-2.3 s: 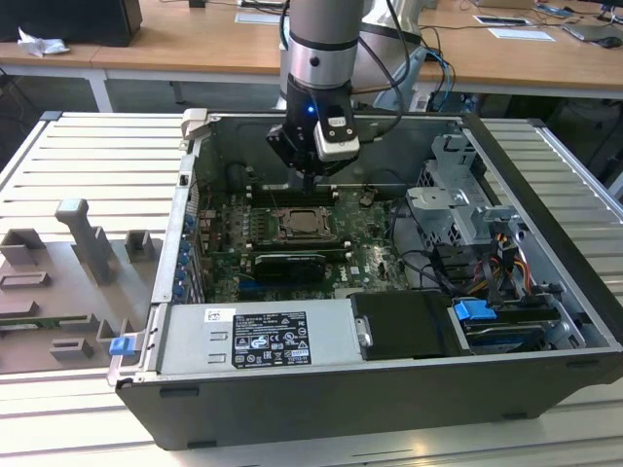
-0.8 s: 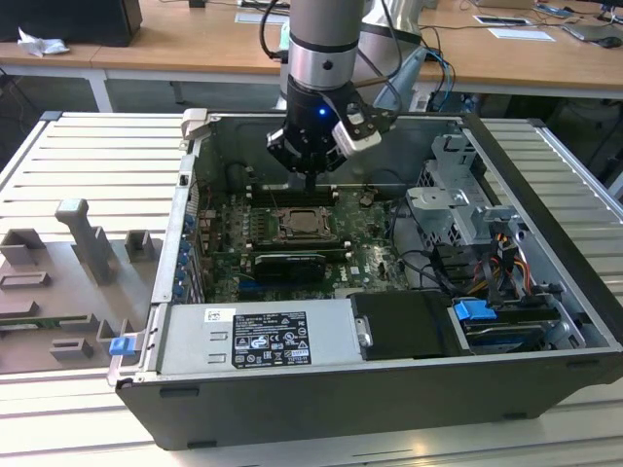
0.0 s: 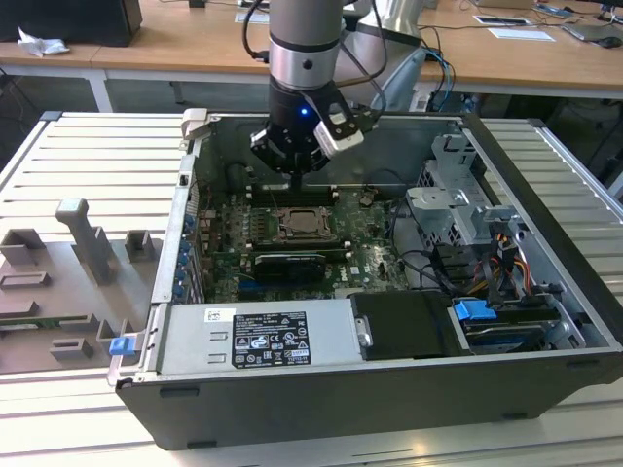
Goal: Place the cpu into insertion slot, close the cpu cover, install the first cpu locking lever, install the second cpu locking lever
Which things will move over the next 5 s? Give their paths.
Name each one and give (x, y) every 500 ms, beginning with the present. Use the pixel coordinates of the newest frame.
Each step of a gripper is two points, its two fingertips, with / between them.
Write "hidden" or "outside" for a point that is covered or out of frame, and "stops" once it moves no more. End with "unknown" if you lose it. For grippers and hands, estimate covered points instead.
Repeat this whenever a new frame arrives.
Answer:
first metal CPU locking lever: (274, 200) (274, 200) (274, 200) (274, 200) (274, 200) (276, 200) (281, 200) (286, 200) (291, 200) (296, 200) (297, 201)
gripper: (294, 192)/(294, 192) (277, 193)/(276, 193) (260, 194)/(260, 194) (257, 192)/(256, 192) (257, 188)/(256, 188) (263, 186)/(262, 186) (275, 186)/(274, 186) (285, 187)/(285, 187) (285, 184)/(285, 184) (292, 188)/(292, 188) (296, 193)/(295, 193)

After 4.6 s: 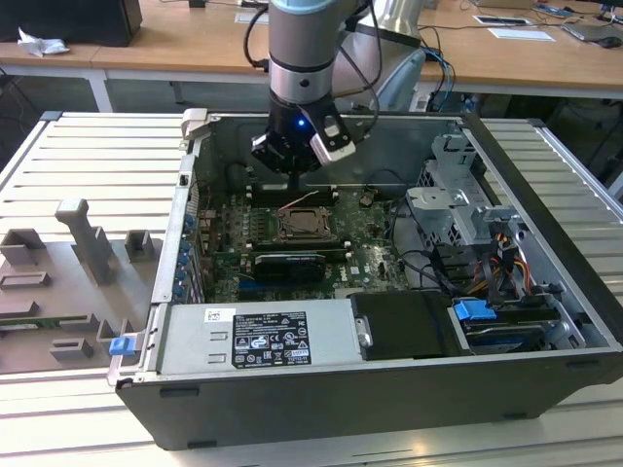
second metal CPU locking lever: (322, 223) (322, 223) (322, 223) (322, 223) (321, 223) (313, 224) (305, 225) stops
gripper: (293, 189)/(293, 189) (296, 193)/(296, 193) (300, 194)/(300, 194) (303, 196)/(303, 196) (307, 198)/(307, 198) (310, 200)/(310, 200) (311, 203)/(311, 203) stops

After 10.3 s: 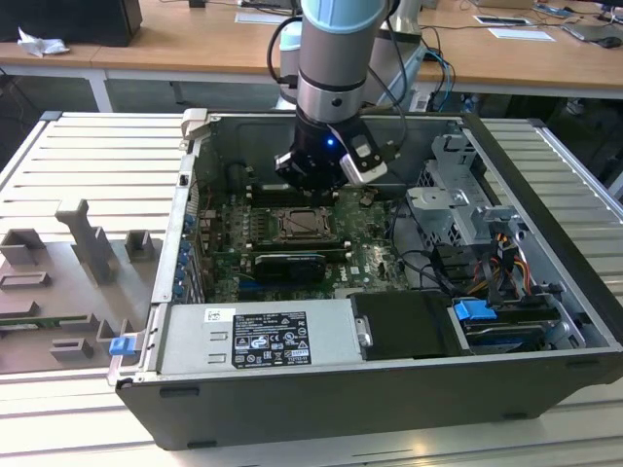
gripper: (315, 206)/(315, 206) (316, 211)/(316, 211) (317, 216)/(316, 216) (316, 217)/(316, 217) (317, 224)/(316, 224) (313, 228)/(313, 228) stops

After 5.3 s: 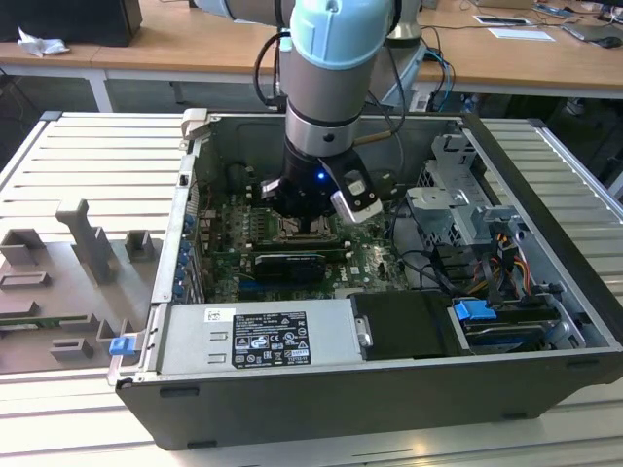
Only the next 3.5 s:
gripper: (301, 232)/(300, 232) (286, 239)/(286, 239) (284, 238)/(283, 238) (282, 240)/(282, 240) (280, 241)/(280, 241) (278, 239)/(278, 239) stops

